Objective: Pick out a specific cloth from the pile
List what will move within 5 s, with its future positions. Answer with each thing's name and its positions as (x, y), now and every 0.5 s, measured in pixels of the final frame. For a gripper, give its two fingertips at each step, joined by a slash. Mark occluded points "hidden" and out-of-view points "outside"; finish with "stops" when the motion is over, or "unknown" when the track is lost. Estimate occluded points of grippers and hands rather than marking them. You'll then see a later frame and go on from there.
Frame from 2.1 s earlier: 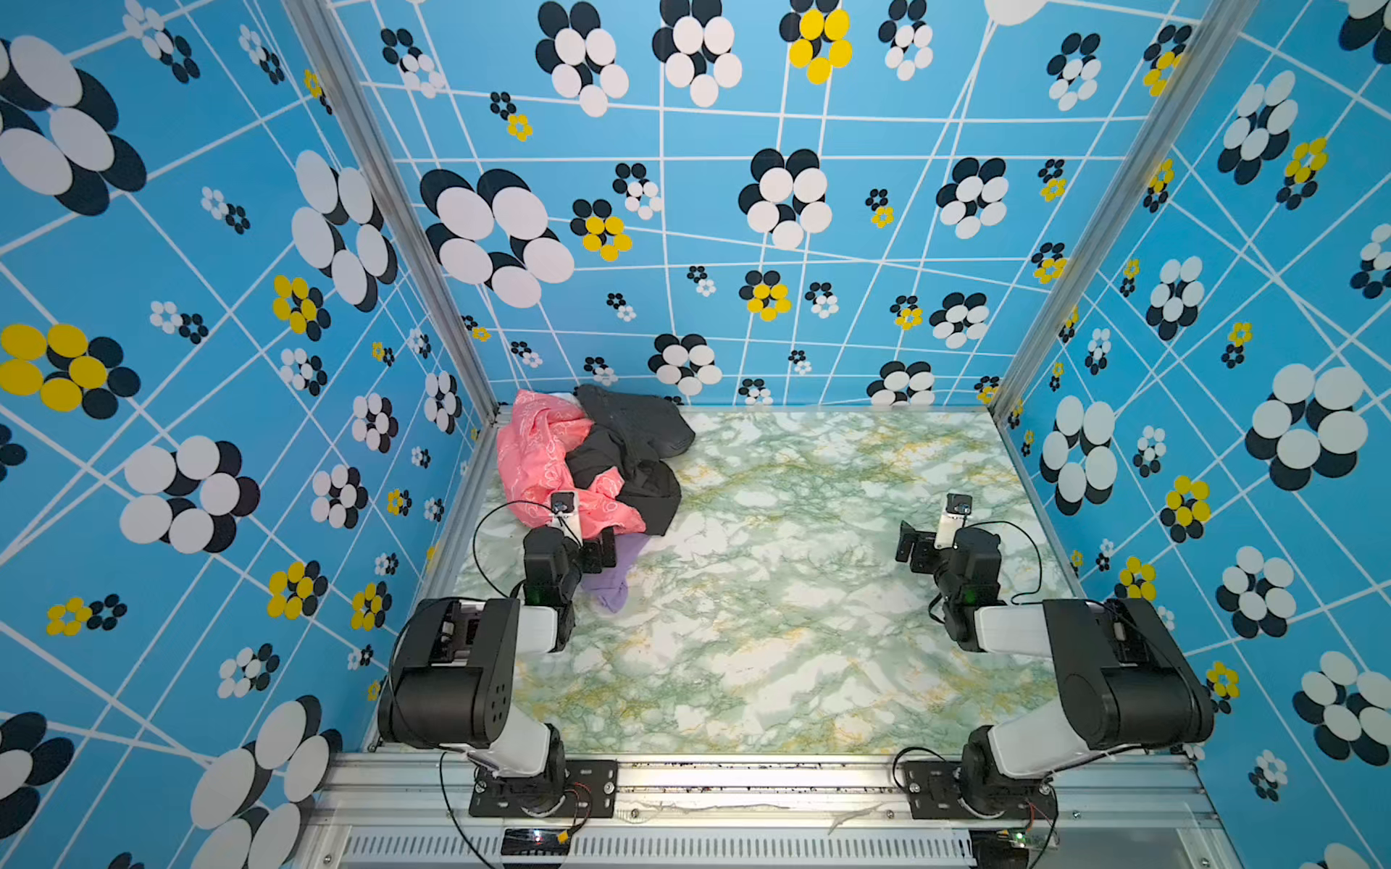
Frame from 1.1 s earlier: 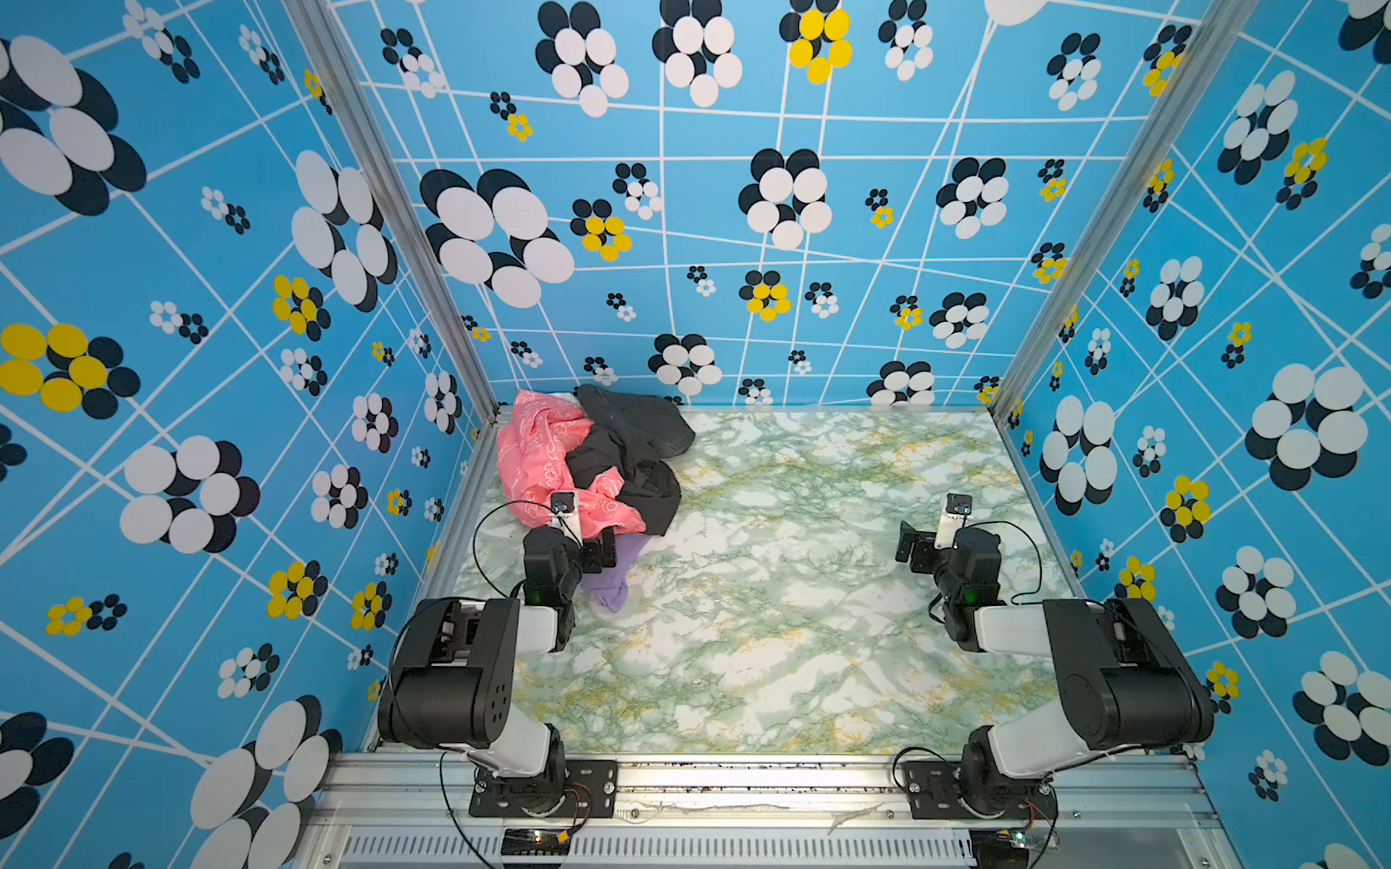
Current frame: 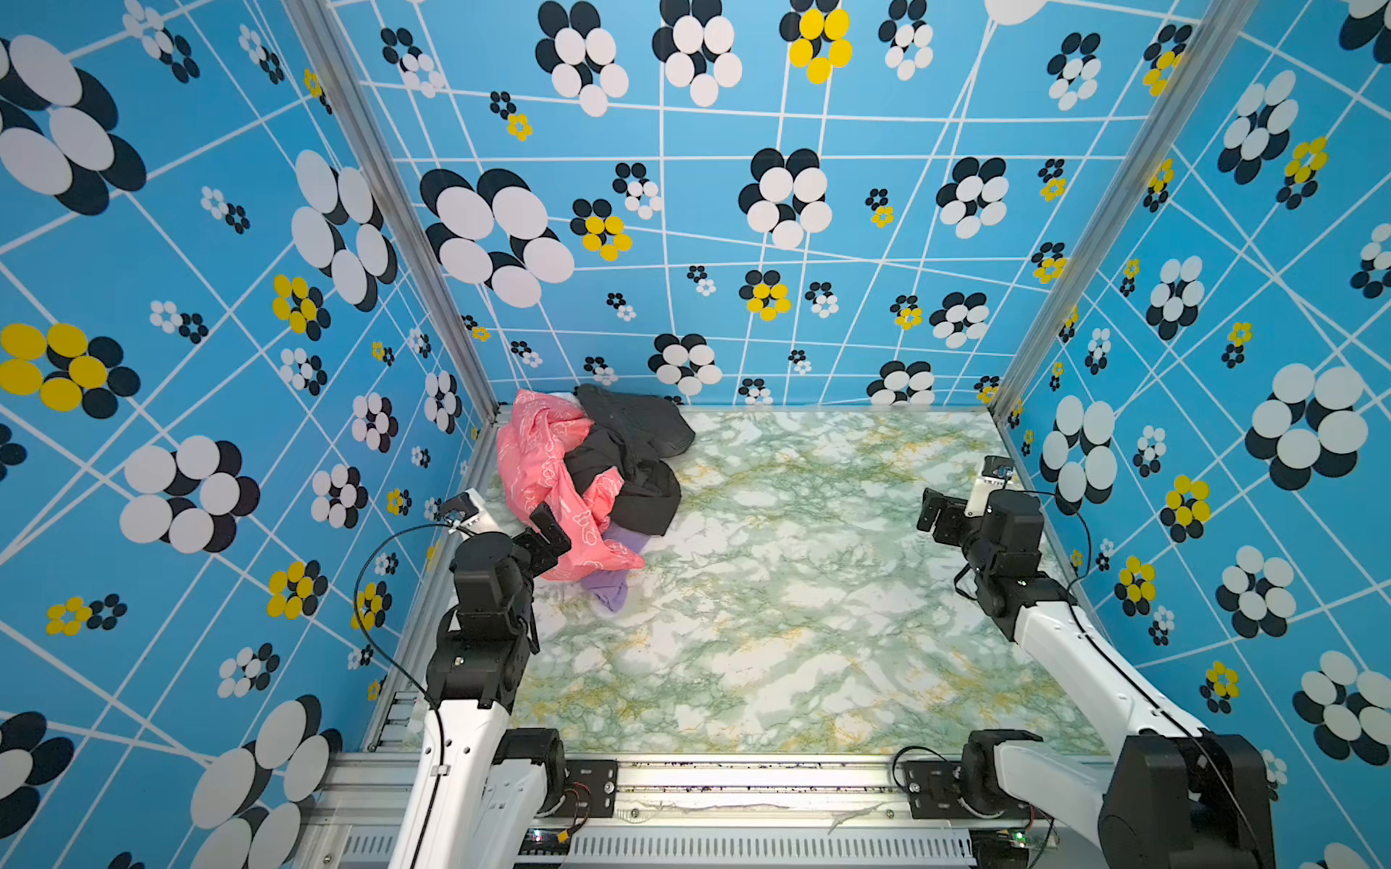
purple cloth: (613, 558) (613, 558) (613, 558) (613, 558) (613, 558) (613, 558) (613, 558) (613, 558) (615, 546) (612, 525) (610, 501)
robot's left gripper: (491, 534)/(546, 504) (614, 479)/(665, 466) (647, 533)/(694, 518) (562, 589)/(608, 561) (568, 582)/(607, 559) (600, 616)/(621, 588) (603, 612)/(611, 595) (611, 593)/(611, 592) (609, 558)/(610, 557) (597, 512)/(598, 511) (593, 475)/(593, 474)
robot's right gripper: (927, 492)/(984, 503) (913, 493)/(966, 504) (909, 496)/(960, 507) (901, 499)/(950, 511) (899, 492)/(947, 504) (901, 490)/(949, 502) (900, 493)/(949, 503) (854, 519)/(898, 505) (838, 536)/(878, 512) stops

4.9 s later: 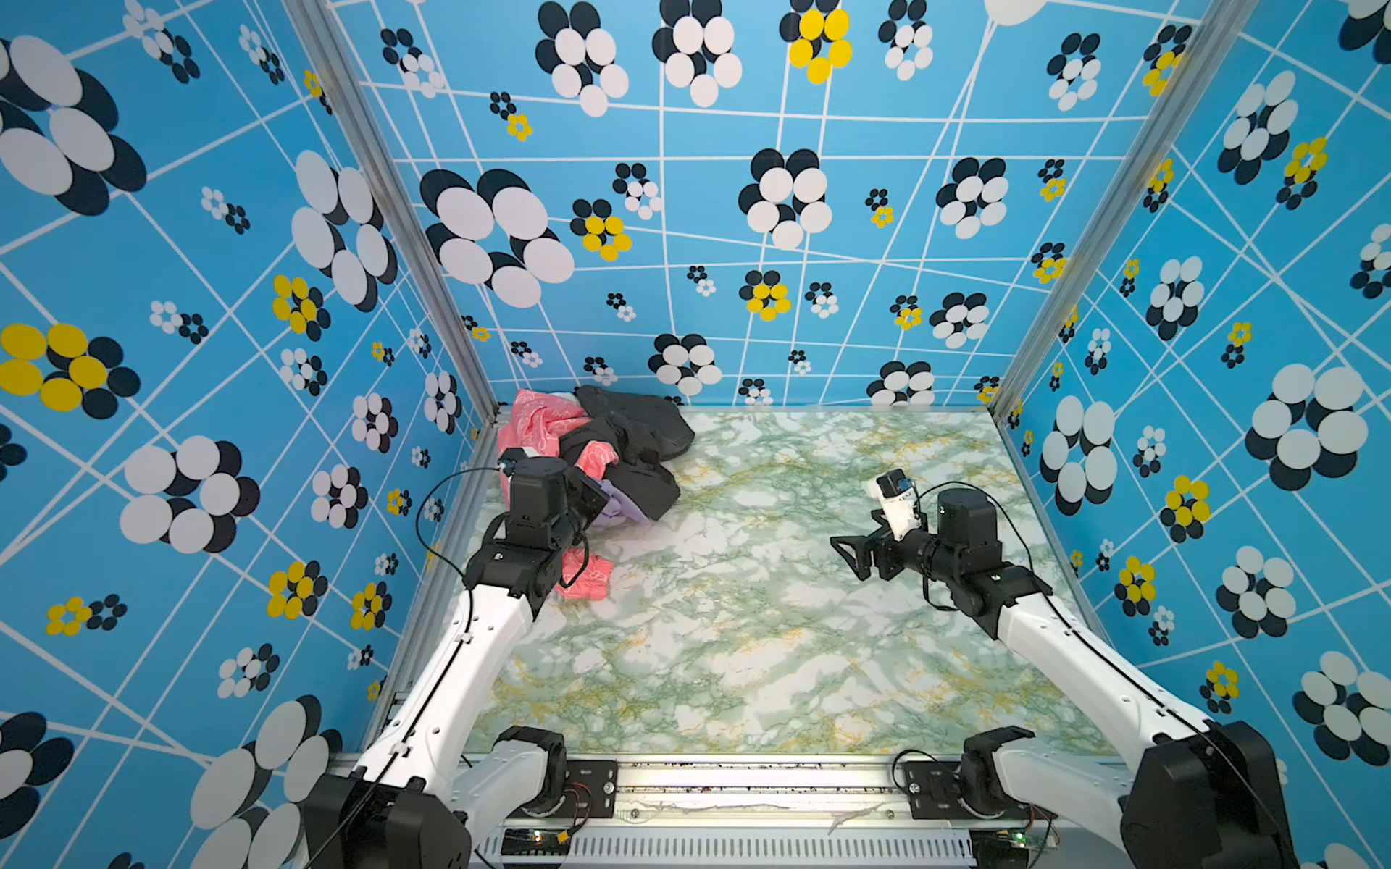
purple cloth: (611, 506) (607, 482) (604, 454) (618, 436) (644, 505) (698, 563) (702, 567) (702, 567) (702, 567) (702, 564) (690, 560)
black cloth: (632, 445) (634, 439) (637, 437) (633, 437) (651, 487) (642, 465) stops
robot's left gripper: (593, 481)/(594, 480) (589, 451)/(590, 450) (587, 395)/(588, 394) (580, 303)/(581, 303) (649, 371)/(650, 371) (733, 509)/(771, 506) (618, 545)/(656, 519) (614, 617)/(634, 585) (624, 597)/(629, 586) (625, 542)/(625, 541) (622, 480)/(623, 479)

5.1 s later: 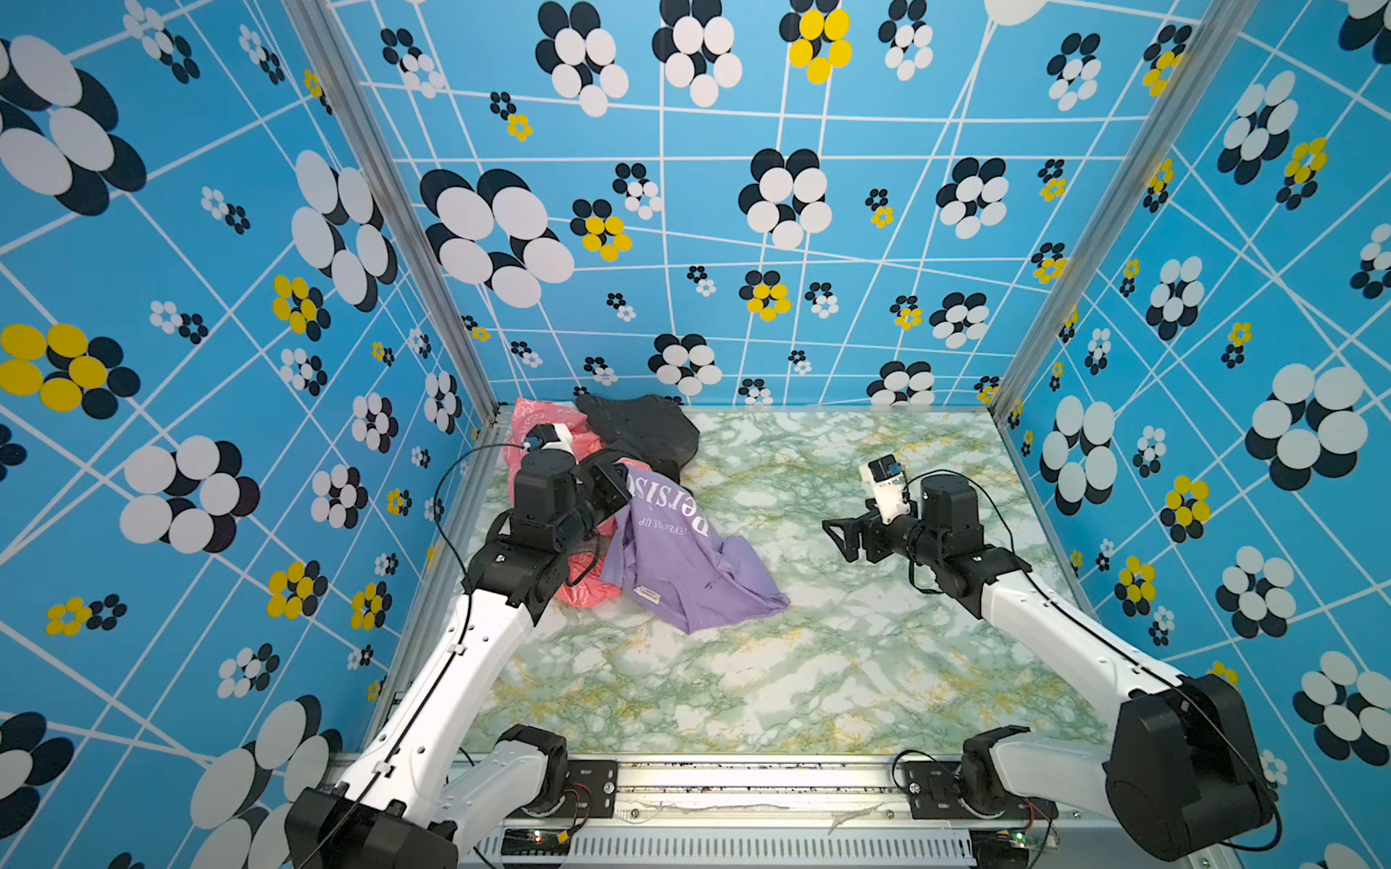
purple cloth: (685, 558) (688, 548) (703, 555) (711, 561) (711, 561) (713, 551) (725, 504) (757, 459) (829, 438) (889, 426) (878, 430)
black cloth: (639, 465) (641, 475) (645, 486) (648, 489) stops
robot's left gripper: (625, 465)/(626, 465) (675, 441)/(676, 441) (723, 462)/(724, 462) (734, 474)/(734, 474) (735, 471)/(736, 471) (714, 468)/(724, 470) (642, 460)/(688, 462) (636, 470)/(687, 471) stops
robot's right gripper: (824, 524)/(865, 504) (817, 507)/(856, 483) (792, 505)/(823, 474) (765, 507)/(789, 474) (726, 510)/(737, 489) (724, 489)/(725, 488) (735, 433)/(737, 431) (789, 362)/(791, 361) (882, 321)/(884, 320) (913, 329)/(915, 328) (919, 315)/(921, 315)

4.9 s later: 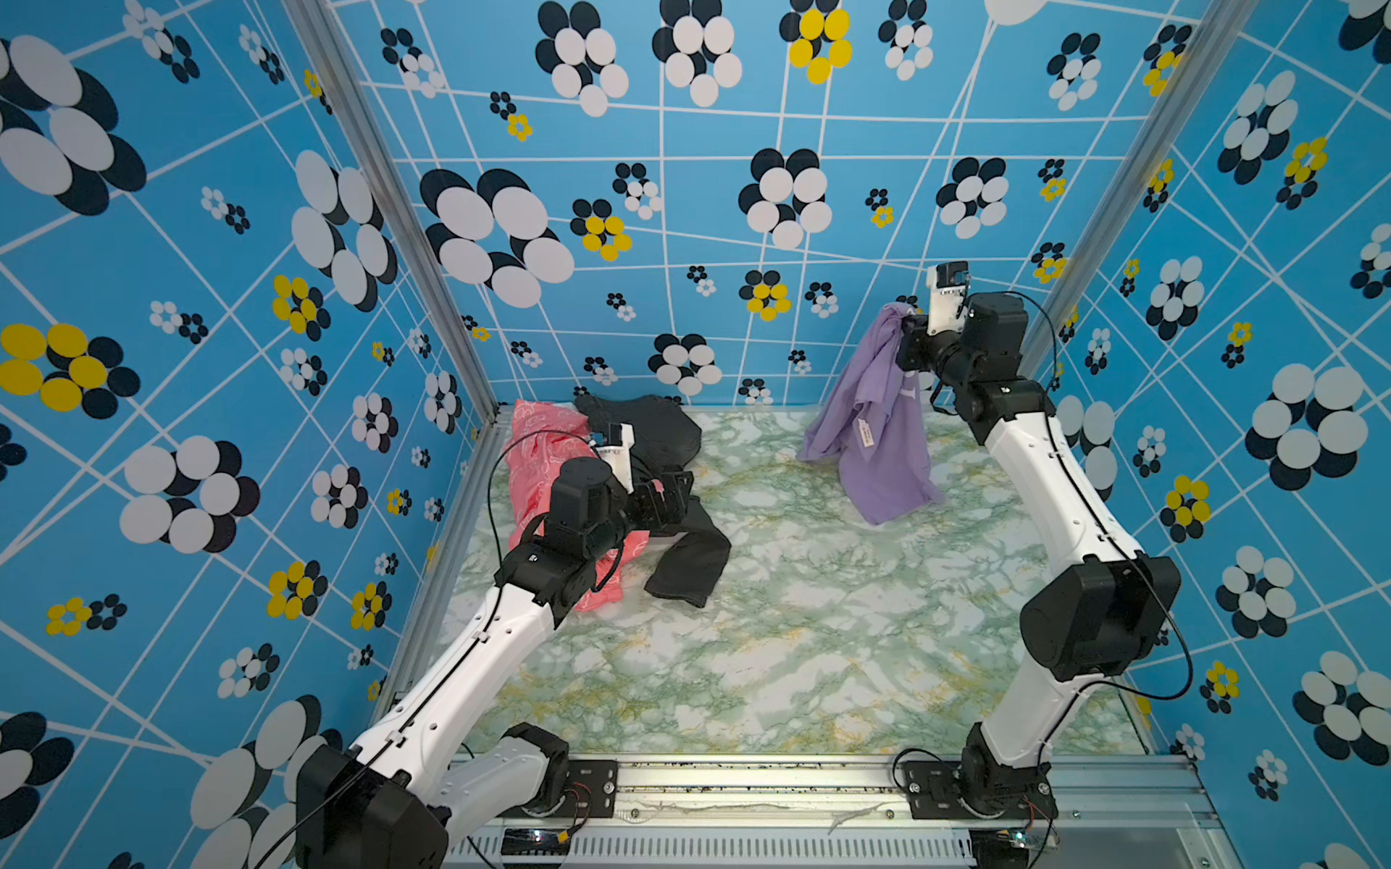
purple cloth: (874, 426) (896, 445) (908, 470) (913, 471) (912, 472) (911, 475) (911, 484) (916, 499) stops
robot's left gripper: (642, 477)/(692, 474) (644, 472)/(693, 470) (645, 473)/(694, 470) (645, 473)/(694, 469) (640, 471)/(690, 467) (637, 472)/(687, 467) (633, 480)/(682, 475) (620, 489)/(670, 482) (570, 502)/(622, 487) (539, 516)/(594, 504) (536, 526)/(590, 518)
robot's right gripper: (905, 319)/(907, 318) (957, 374)/(959, 374) (980, 465)/(1037, 480) (930, 421)/(984, 429) (906, 485)/(955, 491) (900, 509)/(949, 516) (900, 523)/(949, 534) (899, 536)/(949, 551) (922, 481)/(977, 499) (931, 501)/(986, 517) (920, 509)/(974, 518)

